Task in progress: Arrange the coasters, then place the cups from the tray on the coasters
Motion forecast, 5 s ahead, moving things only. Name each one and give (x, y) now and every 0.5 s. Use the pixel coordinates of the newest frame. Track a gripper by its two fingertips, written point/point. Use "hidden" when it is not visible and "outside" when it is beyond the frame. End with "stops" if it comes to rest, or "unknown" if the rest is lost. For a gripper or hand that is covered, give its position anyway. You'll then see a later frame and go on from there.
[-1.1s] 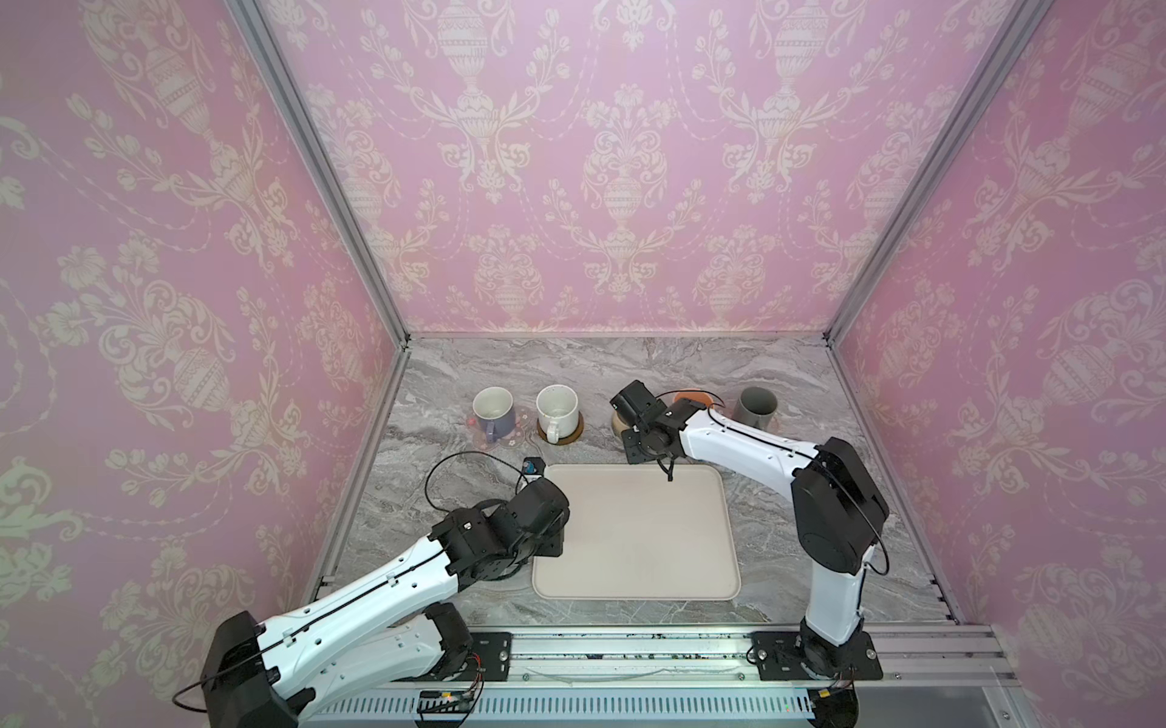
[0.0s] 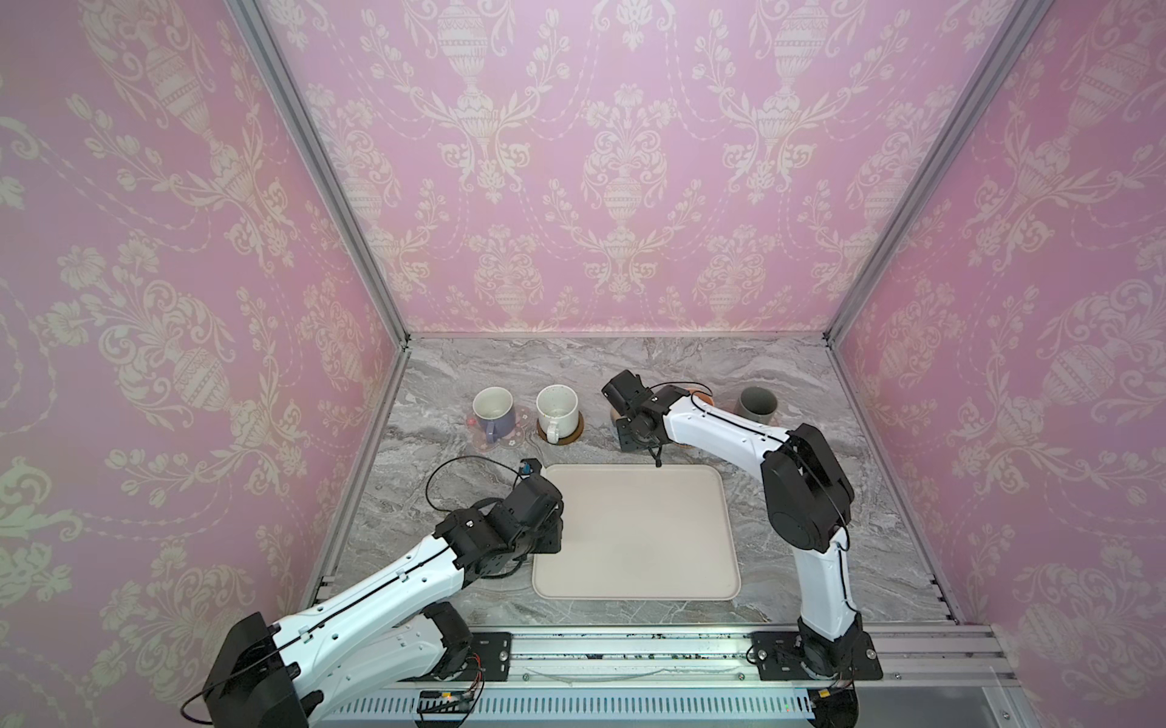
robot's left gripper: (540, 526)/(562, 526) (542, 527)/(564, 527) (542, 526)/(564, 526) (542, 526)/(563, 526) (541, 526)/(563, 525) (541, 526)/(563, 525) (538, 530)/(560, 529) (530, 503)/(553, 504) (497, 477)/(523, 477) (436, 464)/(488, 457) (406, 475)/(456, 459)
robot's right gripper: (637, 436)/(645, 435) (638, 435)/(646, 434) (636, 435)/(643, 434) (627, 441)/(634, 440) (628, 441)/(635, 439) (628, 440)/(639, 438) (628, 428)/(646, 425) (681, 432)/(707, 429) (766, 438)/(805, 442) (759, 440)/(796, 444) (757, 434)/(798, 440)

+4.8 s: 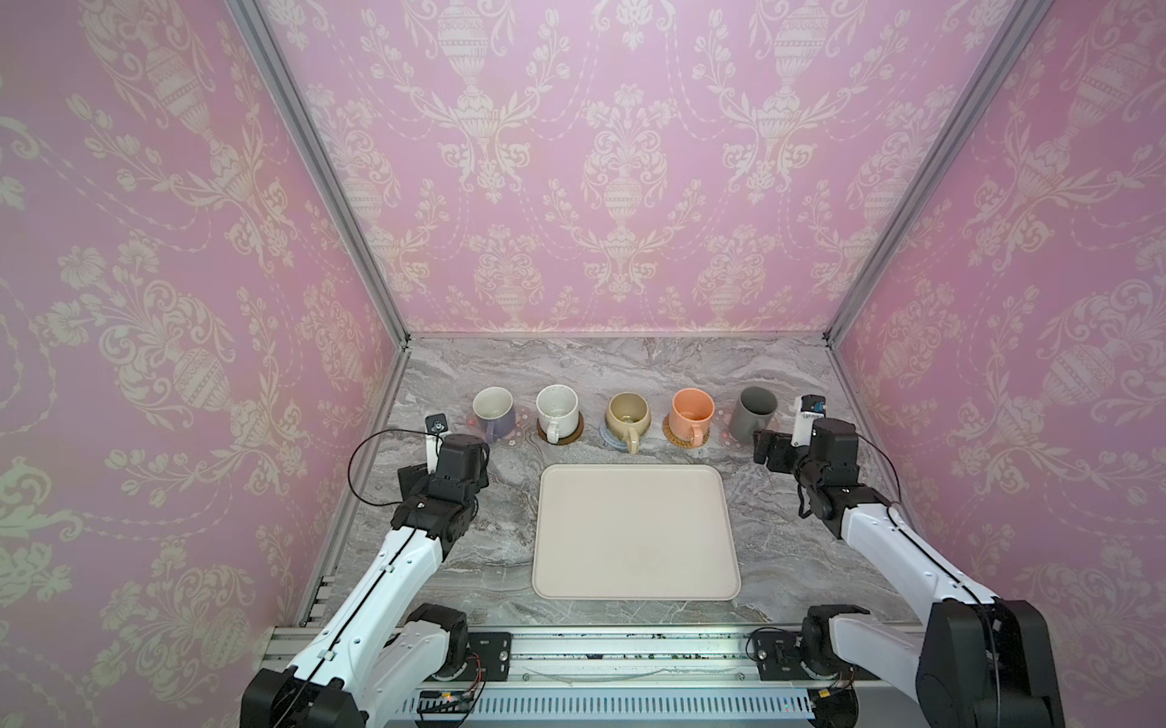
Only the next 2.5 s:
robot's left gripper: (413, 471)/(464, 459) (402, 476)/(449, 458) (429, 450)/(475, 440) (440, 438)/(484, 431) stops

